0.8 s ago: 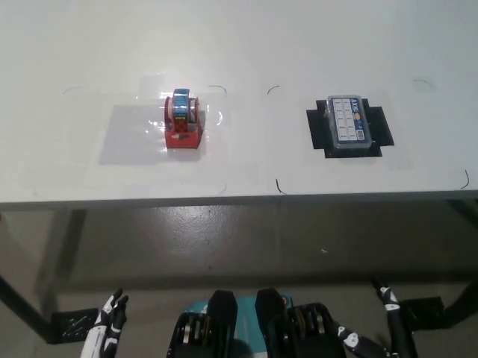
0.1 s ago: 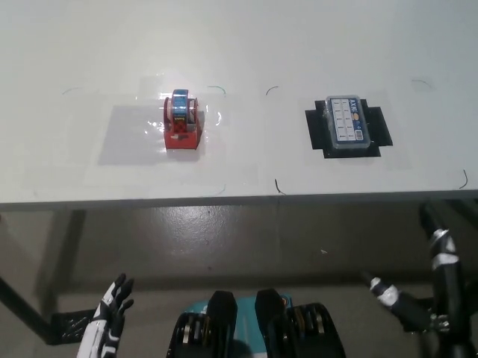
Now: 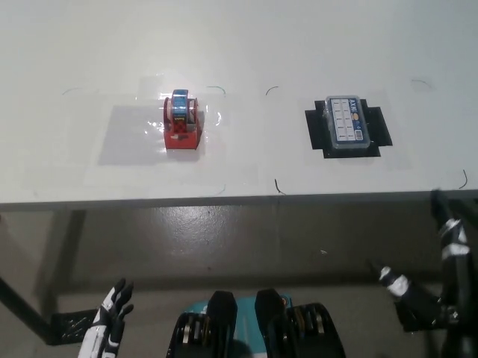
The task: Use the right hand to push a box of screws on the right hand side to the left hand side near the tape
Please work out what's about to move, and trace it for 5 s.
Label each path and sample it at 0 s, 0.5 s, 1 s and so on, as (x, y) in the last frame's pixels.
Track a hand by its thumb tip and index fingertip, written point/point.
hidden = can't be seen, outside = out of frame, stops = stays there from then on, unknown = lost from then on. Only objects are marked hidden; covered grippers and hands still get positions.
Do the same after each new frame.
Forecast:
clear plastic box of screws: (349, 122) (349, 122) (349, 122) (349, 122) (349, 122) (345, 122) (320, 126) (270, 135) (238, 140) (223, 143) (207, 147)
red tape dispenser: (182, 120) (182, 120) (182, 120) (182, 120) (182, 120) (182, 120) (182, 120) (182, 120) (182, 120) (179, 120) (172, 119)
left robot hand: (120, 318)/(123, 280) (126, 321)/(130, 280) (131, 320)/(133, 278) (132, 319)/(135, 274) (132, 317)/(135, 269) (131, 314)/(135, 266) (132, 314)/(135, 265) (134, 314)/(137, 266) (134, 316)/(137, 268) (130, 317)/(136, 268) (128, 313)/(136, 263)
right robot hand: (370, 264)/(436, 192) (396, 139)/(469, 75) (394, 68)/(457, 23) (374, 52)/(426, 22) (352, 77)/(397, 55) (338, 96)/(380, 77) (312, 105)/(350, 88) (268, 104)/(300, 95) (248, 98)/(275, 102) (241, 96)/(269, 109) (227, 100)/(259, 115)

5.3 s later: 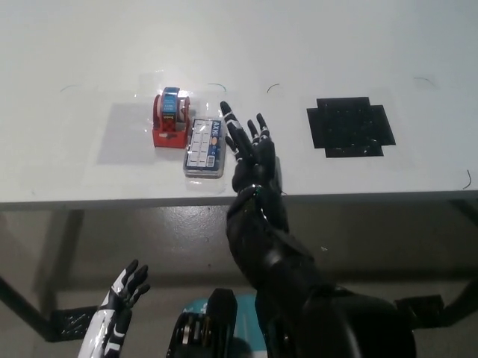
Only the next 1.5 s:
left robot hand: (128, 310)/(137, 260) (127, 310)/(136, 261) (129, 305)/(137, 258) (112, 273)/(123, 226)
right robot hand: (223, 102)/(259, 114) (281, 94)/(329, 85) (341, 141)/(403, 108) (351, 275)/(410, 214)

